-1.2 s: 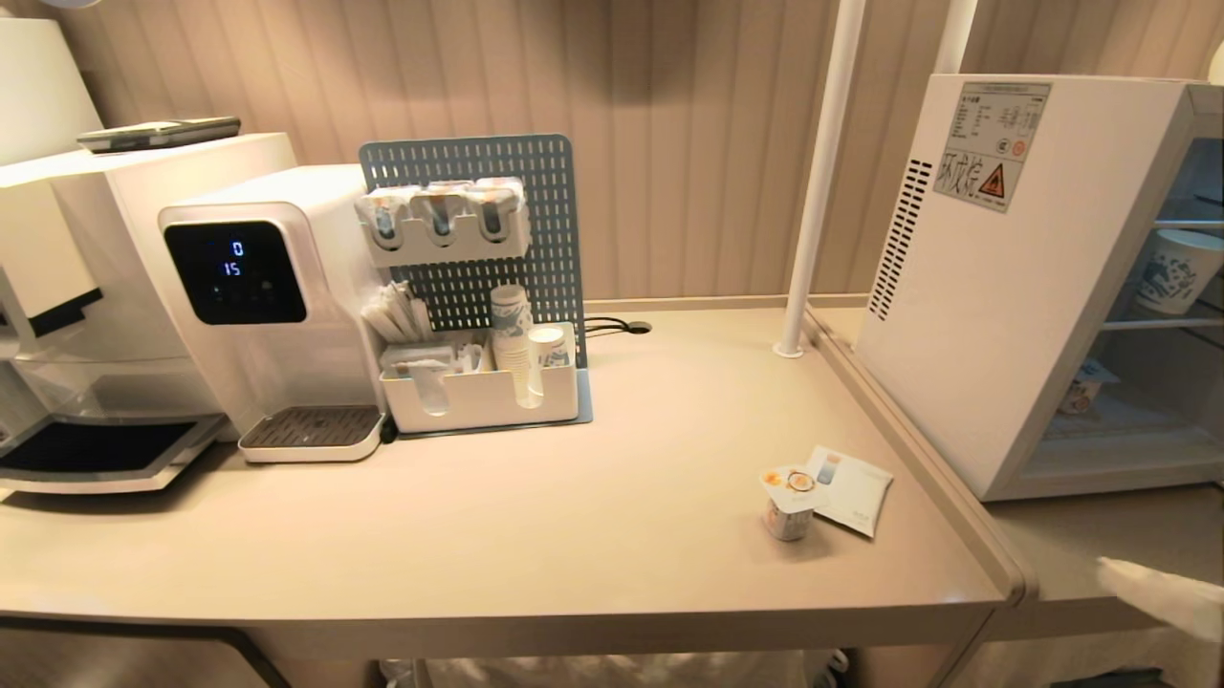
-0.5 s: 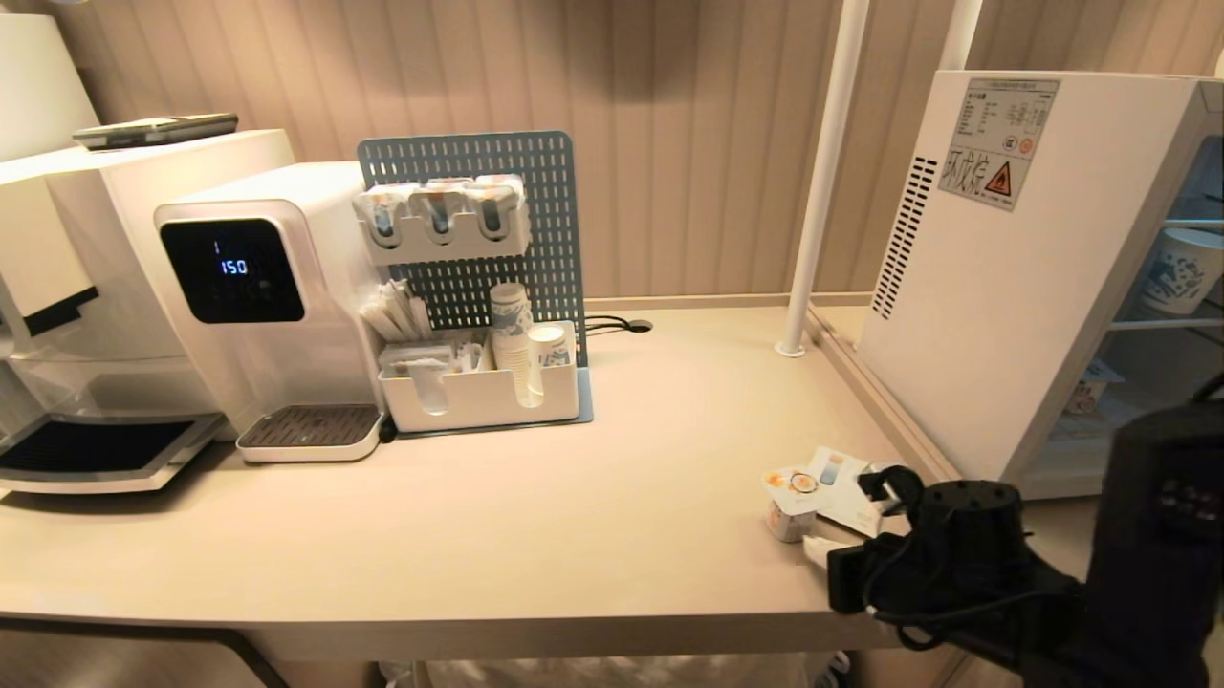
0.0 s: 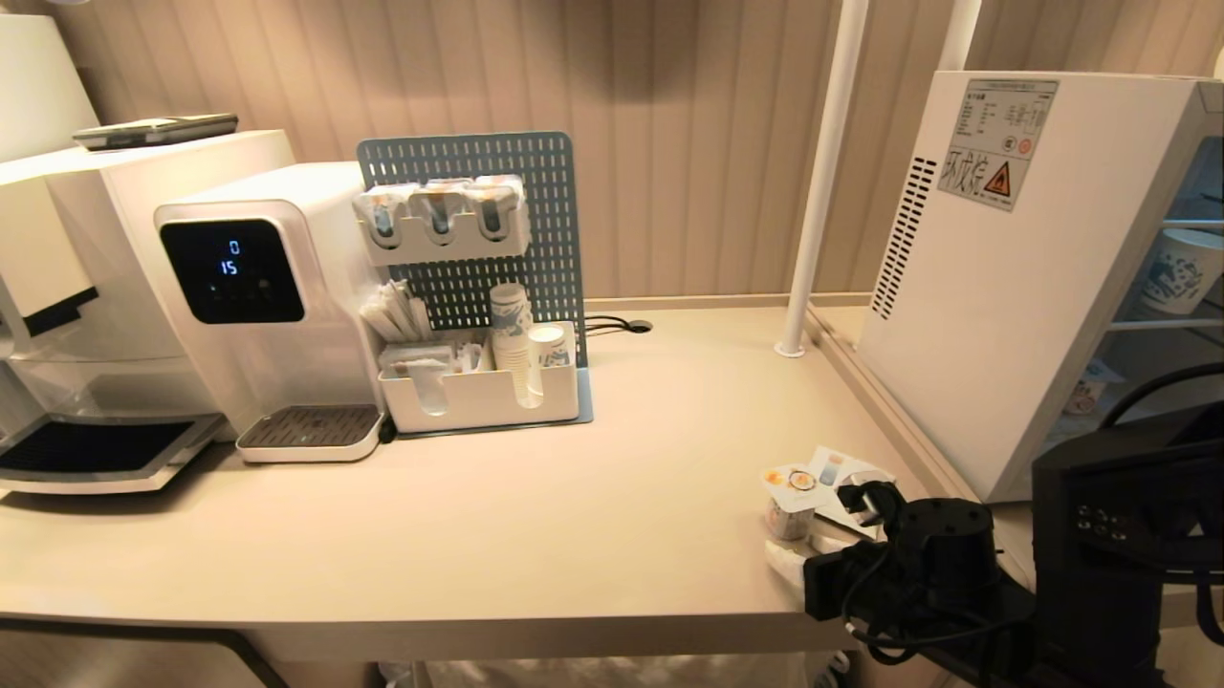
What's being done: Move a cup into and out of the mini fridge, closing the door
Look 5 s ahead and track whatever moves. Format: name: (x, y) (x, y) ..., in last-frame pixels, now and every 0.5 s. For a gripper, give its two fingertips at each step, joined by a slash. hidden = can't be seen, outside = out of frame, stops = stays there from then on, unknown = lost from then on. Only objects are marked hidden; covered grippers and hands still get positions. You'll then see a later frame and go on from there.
small yogurt cup with orange-printed lid: (790, 503) (792, 497) (797, 490) (813, 472) (934, 400) hidden hidden hidden hidden hidden hidden
flat white sachet: (843, 489) (846, 487) (851, 484) (855, 482) (855, 482) (855, 482) (855, 482) (855, 482) (836, 482) (779, 483) (704, 485)
robot's right gripper: (767, 553)/(811, 542) (756, 516)/(816, 504) (753, 485)/(805, 477) (777, 473)/(803, 470) (878, 392)/(913, 390) outside stops

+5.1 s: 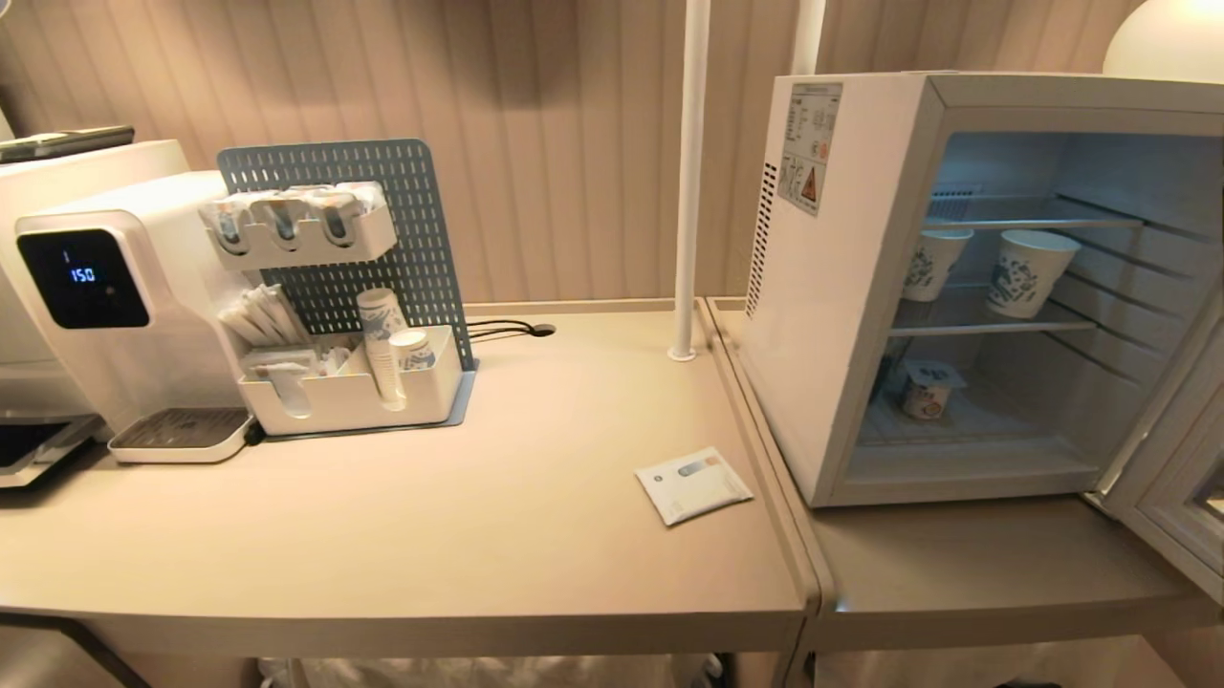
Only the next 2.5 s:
small yogurt cup with orange-printed lid: hidden hidden (1161, 495) (1114, 471) (1067, 447) (1023, 424)
robot's right gripper: outside outside (1117, 481)/(1162, 481) (1000, 430)/(1038, 434) (996, 419)/(1033, 425) (995, 415)/(1029, 420)

